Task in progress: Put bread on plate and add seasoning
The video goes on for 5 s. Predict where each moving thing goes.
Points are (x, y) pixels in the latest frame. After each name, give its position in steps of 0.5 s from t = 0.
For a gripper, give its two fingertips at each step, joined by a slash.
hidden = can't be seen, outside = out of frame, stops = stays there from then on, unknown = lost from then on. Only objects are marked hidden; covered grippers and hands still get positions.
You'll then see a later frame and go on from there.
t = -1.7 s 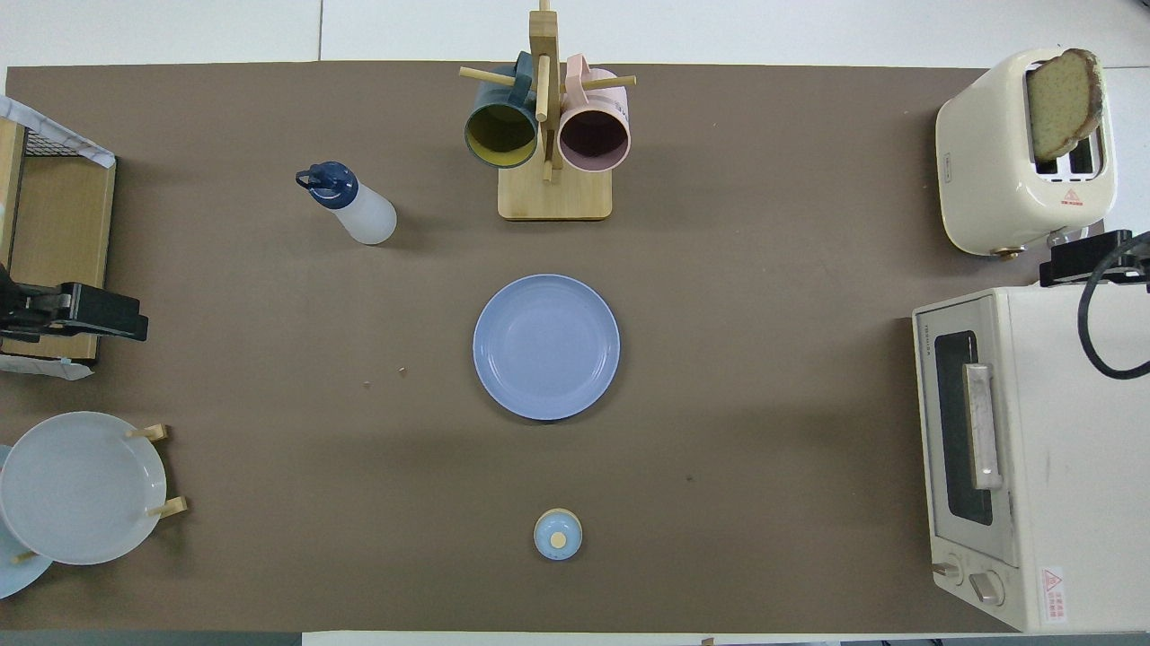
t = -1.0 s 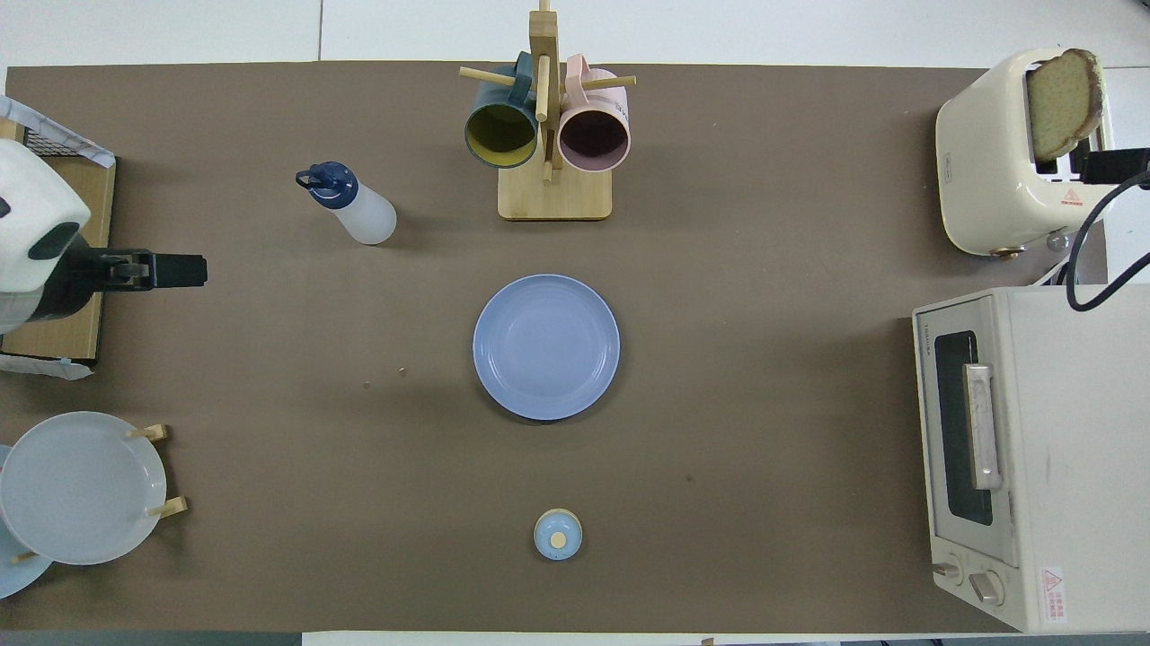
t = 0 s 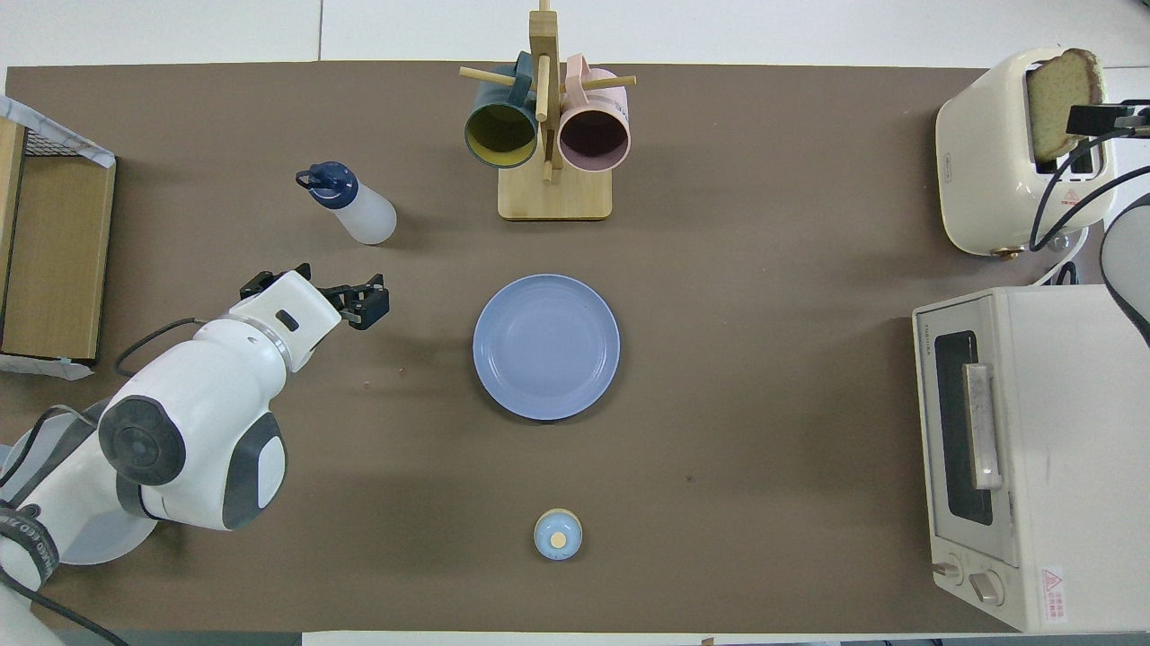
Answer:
slice of bread: (1058, 111) (1058, 111) (1058, 111) (1060, 109) (1070, 101) (1039, 121) (851, 183) (685, 264) (562, 310) (525, 324) (507, 337)
seasoning bottle with blue cap: (352, 205) (352, 205) (352, 205) (352, 205) (352, 205) (352, 205) (352, 205) (351, 203) (334, 186) (325, 163) (320, 145)
robot's left gripper: (374, 276)/(307, 267) (392, 259)/(330, 254) (388, 234)/(325, 229) (388, 207)/(324, 206) (389, 203)/(325, 202) (388, 201)/(325, 202) (387, 196)/(323, 198) (374, 191)/(339, 192) (352, 178)/(318, 179) (345, 149)/(314, 151) (342, 139)/(309, 139)
robot's right gripper: outside/(1075, 110) outside/(1063, 98) (1120, 96)/(1054, 100) (1096, 98)/(1062, 102) (1100, 86)/(1091, 88) (1074, 95)/(1066, 98) (879, 155)/(871, 158) (713, 242)/(706, 243) (557, 311)/(551, 312) (532, 322)/(527, 323) (508, 340)/(503, 342)

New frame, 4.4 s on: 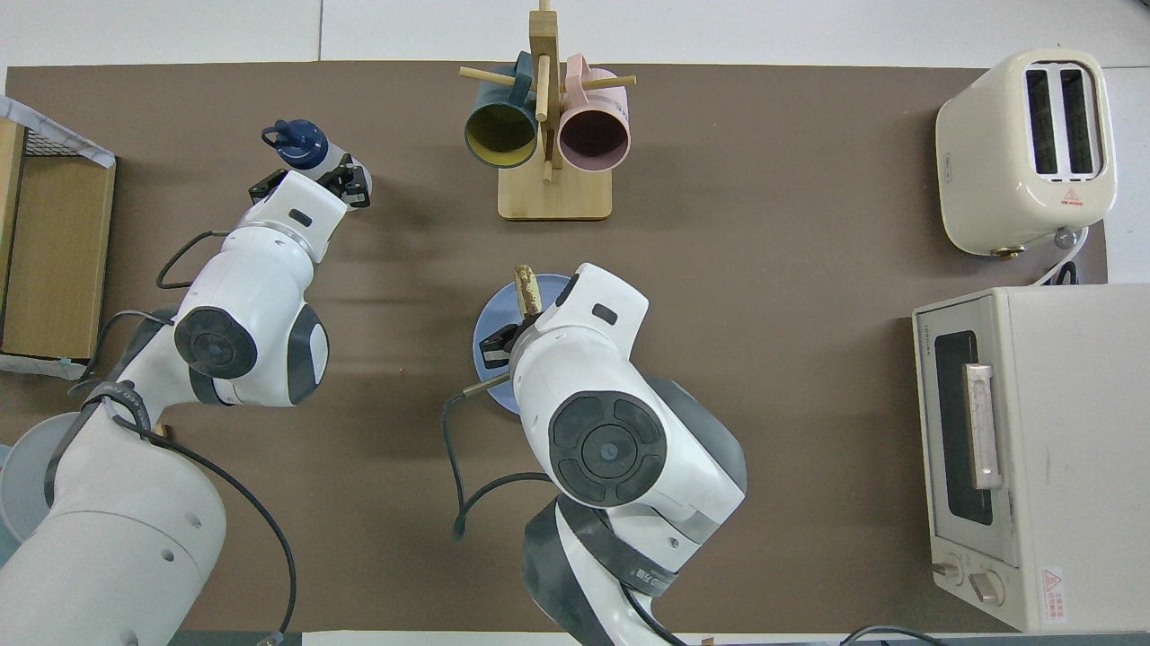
slice of bread: (530, 321) (507, 335) (510, 344) (521, 341) (531, 337) (550, 341) (565, 345) stops
seasoning bottle with blue cap: (325, 167) (322, 146) (315, 144) (290, 165) (239, 217) (238, 243) (238, 267) (236, 282) (243, 285) (302, 304) (345, 328)
robot's left gripper: (345, 155)/(314, 157) (343, 140)/(311, 139) (340, 142)/(306, 137) (315, 176)/(280, 165) (264, 233)/(233, 211) (261, 277)/(236, 250) (257, 290)/(235, 260) (252, 305)/(234, 274) (254, 308)/(237, 276) (305, 323)/(291, 289) (351, 353)/(342, 317)
robot's right gripper: (537, 317)/(531, 319) (513, 334)/(508, 335) (518, 348)/(512, 349) (538, 346)/(533, 347) (540, 341)/(534, 342) (557, 343)/(552, 344) (594, 340)/(589, 340) (621, 338)/(567, 342) (637, 313)/(567, 317) (613, 297)/(533, 289) (581, 317)/(489, 298)

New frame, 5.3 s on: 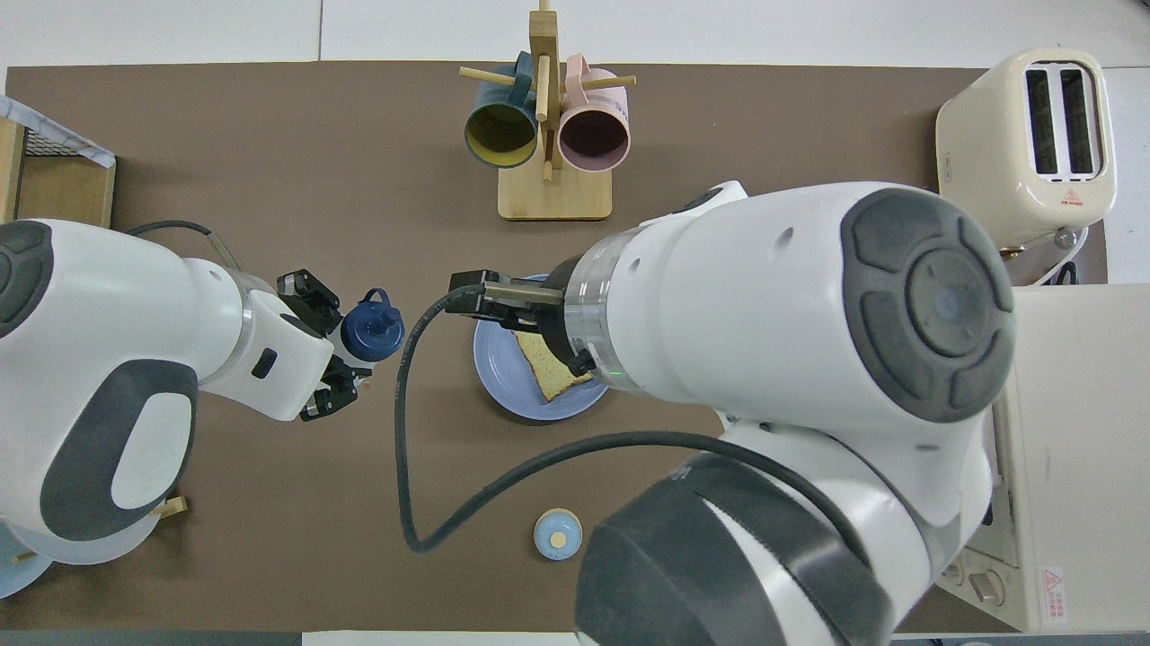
seasoning bottle with blue cap: (359, 343) (374, 352) (382, 358) stops
robot's left gripper: (360, 370)/(353, 333) (375, 379)/(369, 343) (386, 384)/(380, 347) (390, 386)/(383, 349) stops
robot's right gripper: (575, 322)/(477, 302) (504, 314)/(427, 297) (450, 326)/(388, 314) (448, 325)/(394, 314) (445, 325)/(403, 317) (435, 324)/(417, 320) (433, 322)/(422, 320) (432, 315)/(427, 313) (440, 304)/(436, 301) (456, 295)/(443, 287) (578, 303)/(501, 275)

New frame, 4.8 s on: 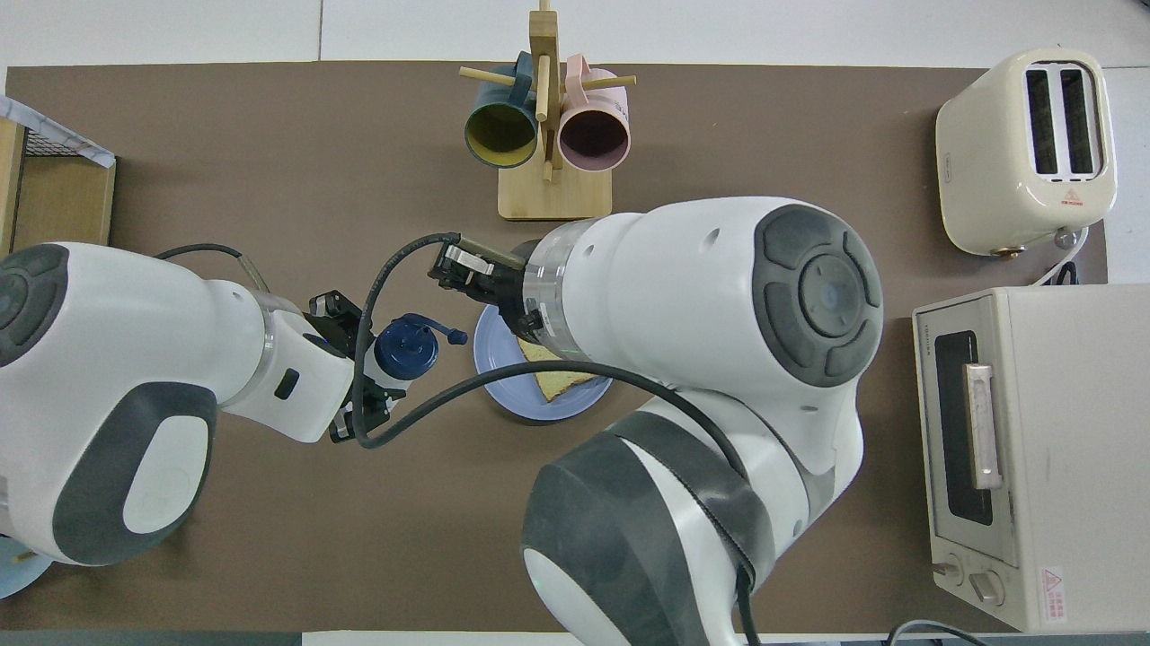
seasoning bottle with blue cap: (390, 361) (388, 355) (396, 345) (414, 334) (430, 333) (446, 332) (462, 333) (466, 327) (460, 323) (453, 320) (401, 277)
robot's left gripper: (394, 390)/(387, 353) (390, 383)/(382, 346) (377, 369)/(367, 331) (391, 359)/(381, 322) (427, 349)/(419, 314) (431, 348)/(428, 313) (455, 346)/(458, 313) (452, 337)/(460, 305) (459, 355)/(469, 323) (442, 331)/(454, 300) (363, 267)/(373, 234)
robot's right gripper: (500, 301)/(451, 278) (695, 285)/(613, 266) (945, 300)/(851, 286) (1081, 313)/(979, 300) (1110, 303)/(1006, 293) (1121, 299)/(1018, 294) (1133, 299)/(1029, 294) (1141, 290)/(1037, 289) stops

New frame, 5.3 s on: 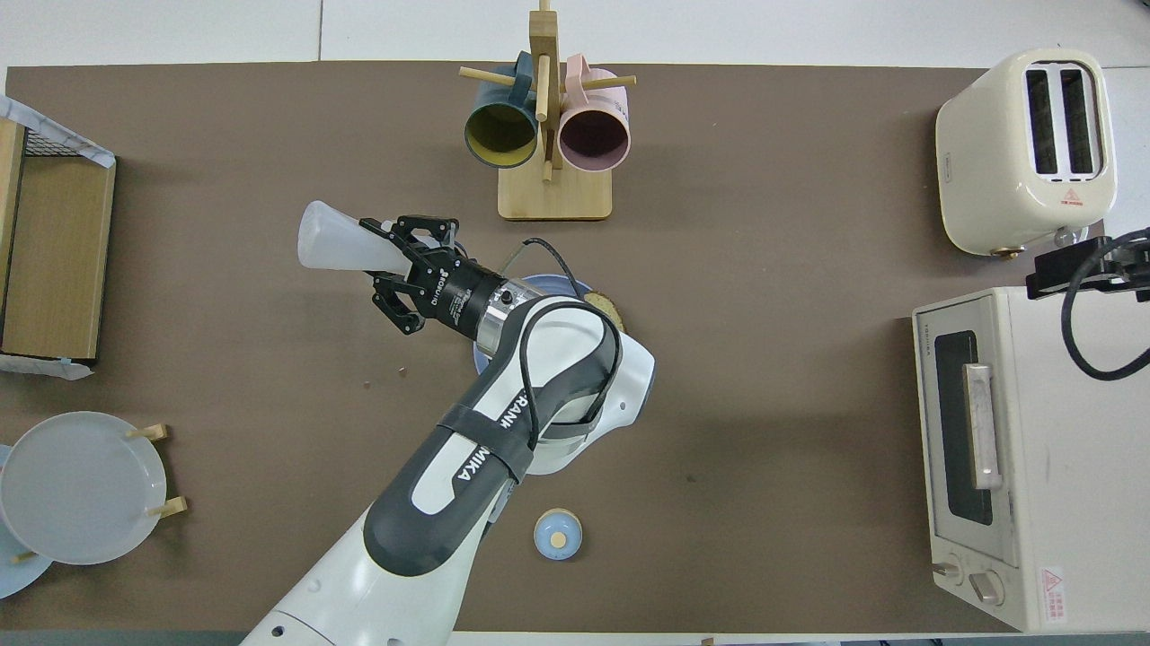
seasoning bottle with blue cap: (363, 246) (484, 336) (445, 309) (361, 240) (447, 300) (474, 327) (395, 260) (428, 283) (474, 327) (445, 312) (377, 252)
robot's left gripper: (354, 256)/(364, 223) (474, 342)/(488, 312) (432, 315)/(444, 284) (341, 245)/(349, 212) (455, 317)/(469, 287) (479, 347)/(493, 318) (367, 258)/(375, 226) (407, 280)/(416, 248) (474, 348)/(482, 318) (462, 341)/(464, 308) (356, 264)/(338, 228)

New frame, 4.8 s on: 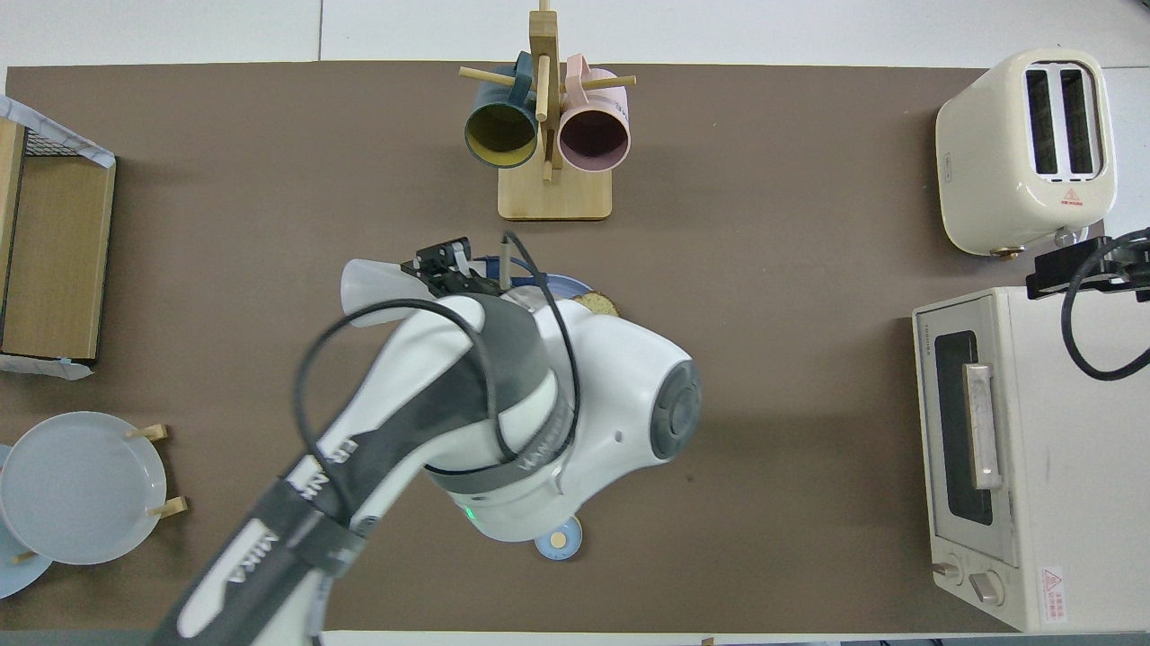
seasoning bottle with blue cap: (413, 289) (337, 213) (302, 180) (302, 192) (317, 204) (340, 209) (362, 220) stops
robot's left gripper: (408, 296)/(400, 261) (335, 236)/(311, 203) (318, 196)/(287, 172) (323, 198)/(289, 185) (340, 206)/(308, 200) (366, 201)/(335, 198) (381, 213)/(351, 210) (383, 216)/(354, 213) (388, 218)/(350, 213) (399, 224)/(335, 217) (393, 238)/(328, 231)

